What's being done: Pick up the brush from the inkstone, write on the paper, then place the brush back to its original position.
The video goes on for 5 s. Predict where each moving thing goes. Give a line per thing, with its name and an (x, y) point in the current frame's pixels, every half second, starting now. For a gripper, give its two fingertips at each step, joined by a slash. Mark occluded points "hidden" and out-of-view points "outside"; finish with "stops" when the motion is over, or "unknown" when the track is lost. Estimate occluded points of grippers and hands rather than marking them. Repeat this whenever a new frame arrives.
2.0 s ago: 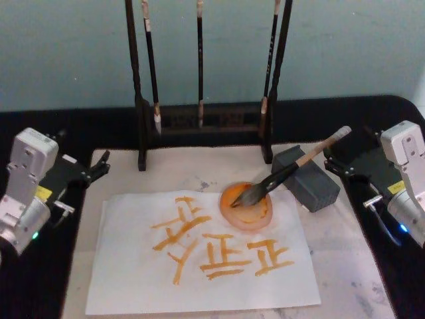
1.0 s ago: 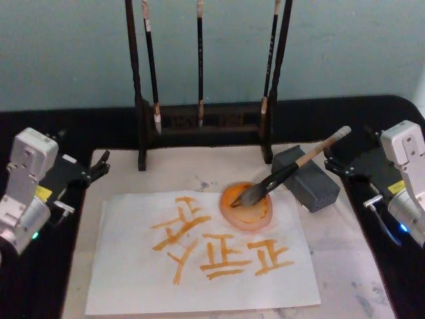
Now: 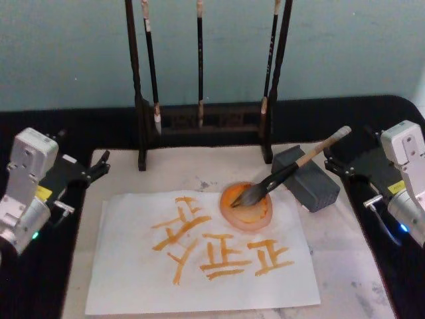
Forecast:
robot's right gripper: (325, 148)/(364, 126) (325, 148)/(364, 126) (325, 148)/(364, 126) (324, 143)/(362, 125) (327, 138)/(357, 144) (322, 137)/(345, 154) (314, 128)/(333, 147) (313, 123)/(330, 144) (311, 124)/(328, 145) (311, 124)/(328, 145) (314, 128)/(324, 141)

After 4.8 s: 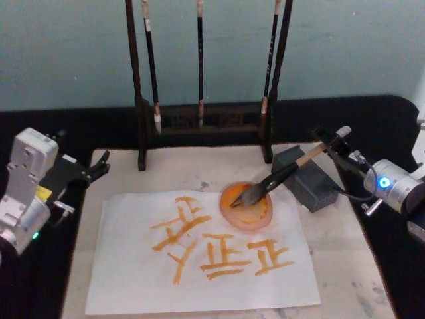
large calligraphy brush with wooden handle: (287, 171) (287, 171) (290, 177) (292, 176) (293, 158) (293, 144) (288, 144) (286, 156) (281, 176) (268, 200) (251, 215)
robot's right gripper: (312, 126)/(325, 143) (317, 132)/(322, 138) (321, 136)/(321, 136) (321, 133)/(322, 134) (323, 109)/(323, 110) (318, 86)/(319, 87) (298, 81)/(299, 81) (288, 95)/(289, 94) (283, 115)/(283, 113) (262, 141)/(263, 140) (239, 159)/(240, 157)

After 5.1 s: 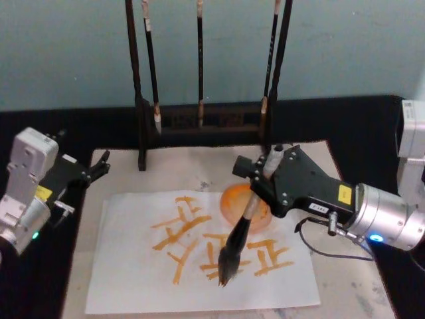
large calligraphy brush with wooden handle: (248, 217) (236, 225) (229, 229) (234, 235) (242, 236) (256, 232) (268, 229) (274, 223) (274, 197) (281, 150) (289, 128)
robot's right gripper: (235, 162)/(236, 160) (222, 172)/(223, 171) (214, 175)/(215, 174) (217, 184)/(217, 183) (227, 183)/(227, 182) (243, 180)/(243, 179) (255, 178)/(255, 177) (261, 174)/(262, 173) (269, 142)/(269, 141) (291, 87)/(291, 87) (312, 69)/(313, 69)

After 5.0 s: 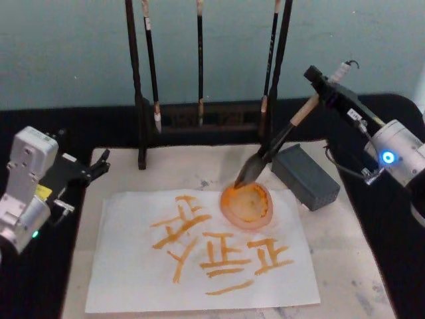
large calligraphy brush with wooden handle: (289, 128) (291, 140) (291, 150) (289, 157) (288, 161) (286, 163) (285, 165) stops
robot's right gripper: (312, 69)/(313, 69) (320, 87)/(320, 88) (322, 103)/(322, 104) (319, 111)/(319, 111) (317, 116)/(317, 117) (315, 120)/(315, 120) (315, 120)/(315, 120) (311, 116)/(316, 122) (306, 110)/(319, 127) (305, 109)/(321, 131) (315, 118)/(331, 141)

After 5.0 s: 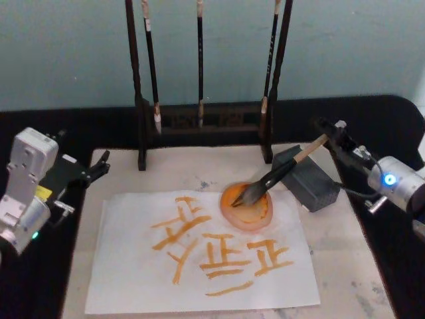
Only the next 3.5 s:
robot's right gripper: (315, 118)/(331, 141) (328, 121)/(343, 142) (311, 110)/(338, 115) (286, 115)/(321, 103) (278, 127)/(314, 110) stops

